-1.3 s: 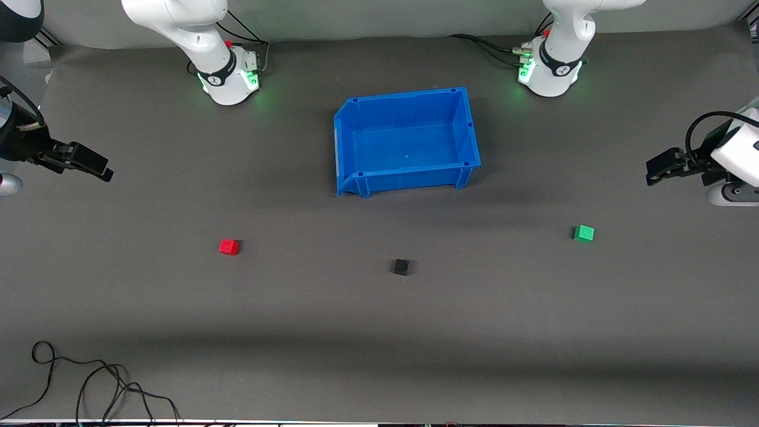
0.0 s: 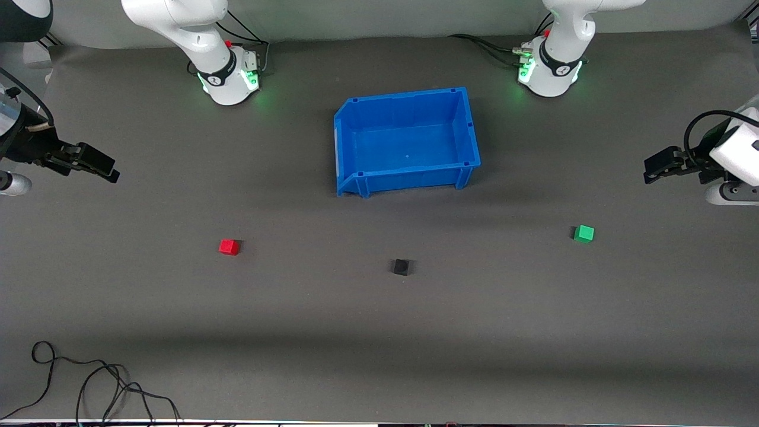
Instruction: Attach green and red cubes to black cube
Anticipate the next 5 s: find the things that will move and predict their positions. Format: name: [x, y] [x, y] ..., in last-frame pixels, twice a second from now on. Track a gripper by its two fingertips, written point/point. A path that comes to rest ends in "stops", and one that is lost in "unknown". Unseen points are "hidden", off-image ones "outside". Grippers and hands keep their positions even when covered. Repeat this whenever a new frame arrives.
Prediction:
red cube: [229, 247] [229, 247] [229, 247] [229, 247] [229, 247] [229, 247] [229, 247] [229, 247] [246, 249] [301, 257] [357, 265]
robot's left gripper: [648, 179]/[699, 179] [648, 179]/[699, 179] [650, 180]/[701, 180] [661, 190]/[704, 173] [692, 208]/[705, 172] [681, 226]/[674, 186] [645, 240]/[631, 205] [613, 246]/[604, 213] [596, 244]/[593, 214] [587, 247]/[586, 219] [583, 243]/[583, 232]
robot's right gripper: [72, 172]/[116, 179] [65, 172]/[108, 180] [81, 183]/[121, 192] [126, 194]/[155, 212] [167, 217]/[185, 243] [223, 229]/[231, 257] [216, 233]/[220, 261] [222, 235]/[224, 263] [225, 243]/[226, 256] [264, 254]/[265, 267] [354, 269]/[353, 283]

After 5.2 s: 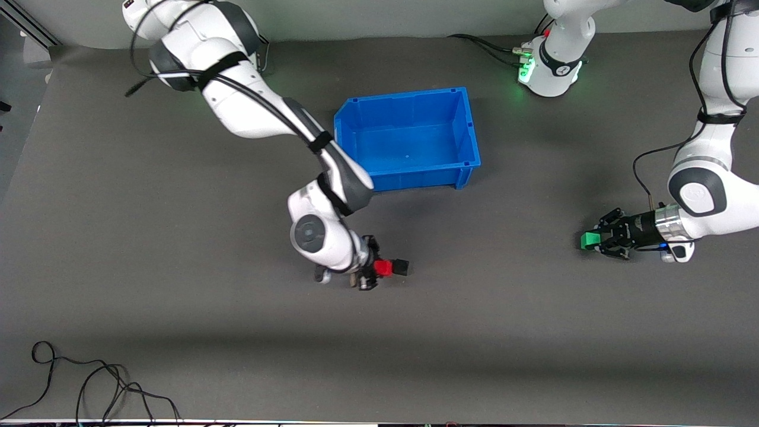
green cube: [591, 240] [553, 250] [515, 260] [475, 268] [430, 269] [418, 263] stops
robot's left gripper: [587, 247]/[587, 236] [565, 267]/[564, 254] [527, 275]/[525, 262] [467, 277]/[464, 265] [427, 278]/[424, 265] [413, 271]/[410, 259] [419, 285]/[413, 254] [482, 293]/[483, 258] [566, 261]/[583, 230] [601, 225]/[633, 204] [630, 196]/[676, 196]
robot's right gripper: [380, 263]/[379, 276] [388, 259]/[387, 272] [387, 260]/[387, 272] [386, 253]/[385, 281] [361, 262]/[360, 296] [293, 245]/[304, 279] [263, 227]/[283, 258] [239, 213]/[264, 243] [165, 192]/[196, 216] [91, 177]/[132, 187] [61, 153]/[108, 157]

